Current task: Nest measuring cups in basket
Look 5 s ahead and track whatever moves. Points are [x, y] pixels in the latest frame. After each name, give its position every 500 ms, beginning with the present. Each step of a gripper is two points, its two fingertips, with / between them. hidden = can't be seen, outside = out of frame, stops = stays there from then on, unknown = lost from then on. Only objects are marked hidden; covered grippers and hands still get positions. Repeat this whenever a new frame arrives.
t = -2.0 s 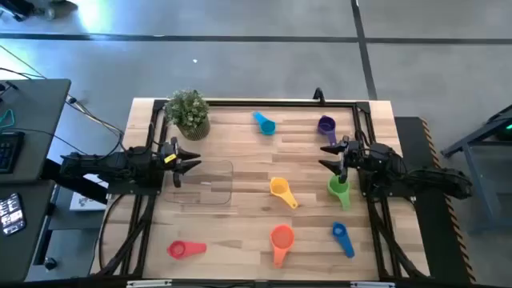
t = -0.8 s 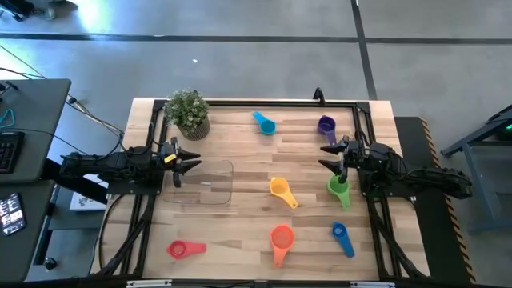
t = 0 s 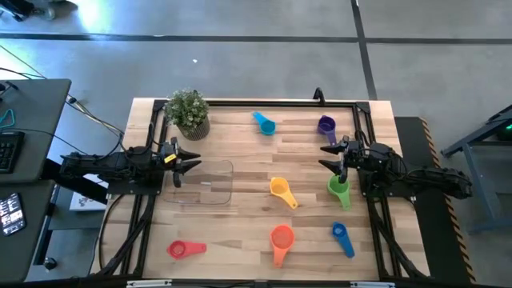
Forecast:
robot's right gripper: [318, 160]/[320, 149] [318, 160]/[320, 149] [318, 160]/[320, 149] [318, 160]/[320, 149] [318, 160]/[320, 149] [321, 155]/[321, 145] [359, 125]/[355, 116] [357, 118]/[356, 114] [331, 147]/[337, 146] [327, 172]/[338, 167] [328, 189]/[339, 180]

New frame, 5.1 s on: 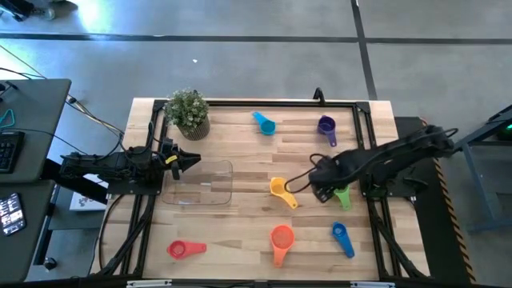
green measuring cup: [340, 190] [340, 190] [340, 190] [340, 190] [342, 194] [334, 199] [320, 207] [305, 220] [284, 224] [280, 231] [282, 244]
robot's right gripper: [327, 190]/[338, 181] [327, 195]/[337, 186] [328, 195]/[335, 189] [333, 196]/[338, 191] [337, 196]/[337, 196] [326, 199]/[326, 199] [312, 205]/[312, 205] [292, 217]/[292, 217] [277, 214]/[277, 214] [272, 227]/[272, 227] [275, 239]/[275, 239]

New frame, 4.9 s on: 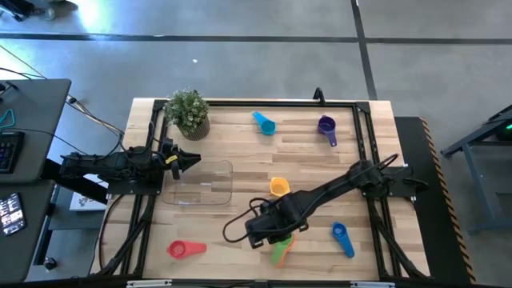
robot's left gripper: [200, 157]/[201, 159] [200, 157]/[201, 159] [200, 157]/[201, 159] [200, 157]/[201, 159] [200, 157]/[201, 159] [201, 158]/[201, 160] [197, 155]/[196, 159] [195, 148]/[195, 153] [204, 141]/[205, 145] [204, 130]/[205, 134] [202, 125]/[204, 128]
robot's right gripper: [274, 238]/[274, 238] [277, 239]/[278, 239] [278, 240]/[279, 240] [279, 242]/[279, 241] [276, 243]/[280, 241] [275, 241]/[280, 239] [270, 219]/[275, 217] [269, 198]/[274, 197] [272, 151]/[276, 148] [293, 103]/[298, 99] [311, 81]/[317, 76]

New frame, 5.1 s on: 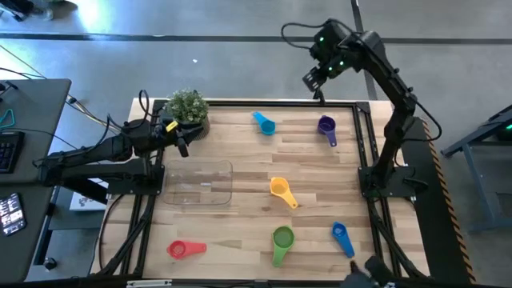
purple measuring cup: [327, 129] [327, 129] [327, 129] [327, 129] [327, 129] [327, 129] [326, 129] [326, 130] [322, 138] [310, 164] [297, 195]
robot's right gripper: [314, 79]/[320, 74] [328, 98]/[334, 94] [330, 118]/[336, 114] [330, 122]/[336, 118] [330, 123]/[336, 119] [332, 122]/[336, 120] [335, 122]/[335, 122] [333, 123]/[333, 123] [332, 130]/[332, 130] [321, 160]/[321, 160] [309, 192]/[309, 192]

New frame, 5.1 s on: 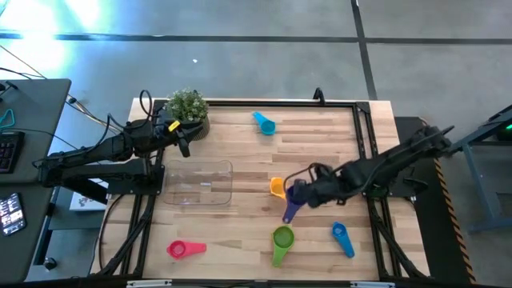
purple measuring cup: [294, 201] [287, 225] [284, 241] stops
robot's right gripper: [306, 198]/[306, 198] [293, 220]/[293, 220] [296, 232]/[296, 232] [293, 235]/[293, 235] [293, 234]/[295, 234] [292, 236]/[296, 236] [295, 238]/[300, 238] [289, 245]/[294, 245] [289, 260]/[293, 260] [284, 257]/[288, 258] [281, 257]/[285, 258]

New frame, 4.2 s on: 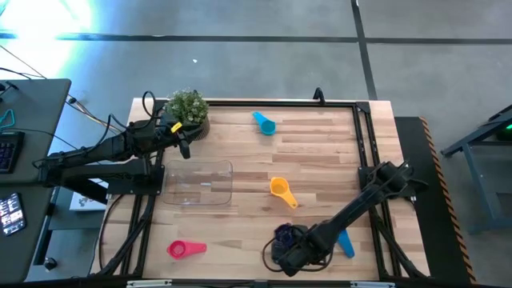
robot's left gripper: [200, 126]/[202, 129] [200, 126]/[202, 129] [203, 130]/[205, 134] [204, 129]/[205, 133] [214, 125]/[215, 129] [229, 125]/[231, 128] [243, 134]/[246, 136] [260, 142]/[263, 143] [269, 155]/[273, 157] [276, 167]/[279, 169] [272, 172]/[276, 174]
robot's right gripper: [288, 259]/[292, 260] [282, 256]/[286, 257] [280, 260]/[284, 261] [291, 247]/[295, 247] [293, 214]/[298, 213] [292, 163]/[297, 161] [304, 128]/[308, 125] [311, 110]/[315, 107] [313, 105]/[317, 103] stops

